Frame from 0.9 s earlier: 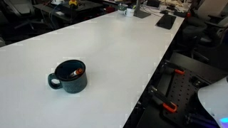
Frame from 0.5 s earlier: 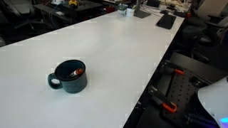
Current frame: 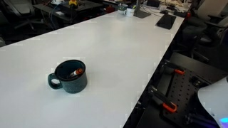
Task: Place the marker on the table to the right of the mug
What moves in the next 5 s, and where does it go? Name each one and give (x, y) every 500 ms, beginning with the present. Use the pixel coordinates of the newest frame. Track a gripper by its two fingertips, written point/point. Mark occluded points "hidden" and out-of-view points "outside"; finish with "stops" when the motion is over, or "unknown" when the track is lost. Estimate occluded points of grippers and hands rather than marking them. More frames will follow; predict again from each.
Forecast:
gripper: outside outside (91, 21)/(76, 19) (89, 23)/(74, 22) (68, 26)/(49, 27) (46, 35)/(19, 37) (40, 49)/(13, 58) (34, 53)/(7, 65) (36, 52)/(8, 65) (34, 63)/(5, 81) (45, 74)/(19, 97)

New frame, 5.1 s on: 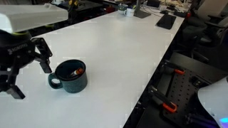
white marker with orange cap: (73, 75) (73, 75) (73, 75) (73, 75) (73, 75) (73, 75) (73, 75) (72, 75) (69, 71) (67, 55) (88, 40)
gripper: (47, 73)/(21, 96) (60, 54)/(34, 68) (70, 56)/(45, 67) (78, 54)/(55, 63) (80, 55)/(58, 63) (80, 59)/(61, 67) (78, 66)/(66, 72) (77, 73)/(70, 77) (74, 71)/(70, 73) (66, 51)/(62, 54) (92, 39)/(88, 41)

